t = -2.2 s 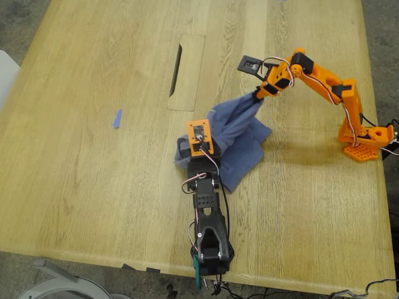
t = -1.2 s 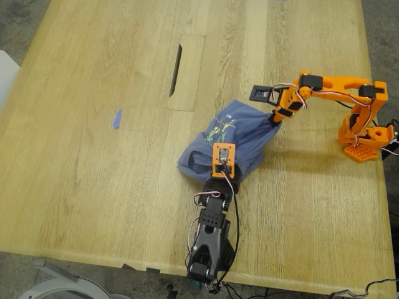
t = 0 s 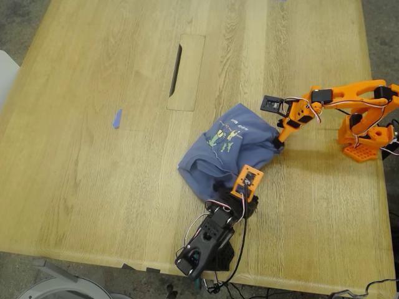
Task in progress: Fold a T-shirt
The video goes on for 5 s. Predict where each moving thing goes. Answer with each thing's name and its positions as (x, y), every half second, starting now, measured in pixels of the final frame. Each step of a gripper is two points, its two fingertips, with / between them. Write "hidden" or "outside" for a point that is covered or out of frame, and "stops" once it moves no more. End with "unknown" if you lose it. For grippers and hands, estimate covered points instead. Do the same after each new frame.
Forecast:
blue T-shirt: (229, 152) (229, 152) (229, 152) (229, 153) (230, 153) (230, 153) (233, 153) (238, 154) (240, 154) (239, 153) (236, 153)
left gripper: (216, 185)/(241, 193) (218, 180)/(245, 195) (222, 166)/(245, 176) (211, 159)/(230, 161) (202, 162)/(220, 161) (200, 163)/(216, 161) (199, 160)/(215, 157) (195, 157)/(209, 154) (191, 154)/(205, 150) (186, 151)/(200, 147) (177, 148)/(190, 142)
right gripper: (274, 143)/(277, 147) (277, 126)/(281, 150) (254, 118)/(255, 133) (231, 122)/(234, 131) (227, 130)/(229, 139) (231, 135)/(233, 144) (237, 139)/(239, 149) (249, 143)/(251, 152) (260, 143)/(262, 153) (272, 144)/(274, 153) (285, 145)/(287, 155)

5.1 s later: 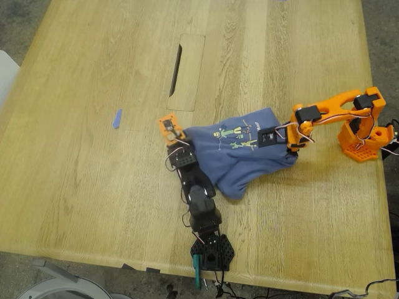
left gripper: (175, 148)/(188, 141) (201, 143)/(216, 141) (208, 154)/(223, 154) (193, 157)/(207, 153) (178, 159)/(191, 153) (162, 162)/(174, 153) (144, 178)/(152, 169) (138, 207)/(142, 196) (143, 228)/(145, 215) (151, 242)/(153, 228) (158, 253)/(160, 238)
right gripper: (287, 145)/(289, 155) (261, 148)/(262, 156) (249, 149)/(251, 157) (264, 148)/(265, 157) (279, 148)/(280, 157) (292, 144)/(293, 152) (307, 125)/(309, 131) (326, 105)/(328, 111) (341, 97)/(344, 102) (355, 97)/(358, 100) (365, 98)/(369, 99)

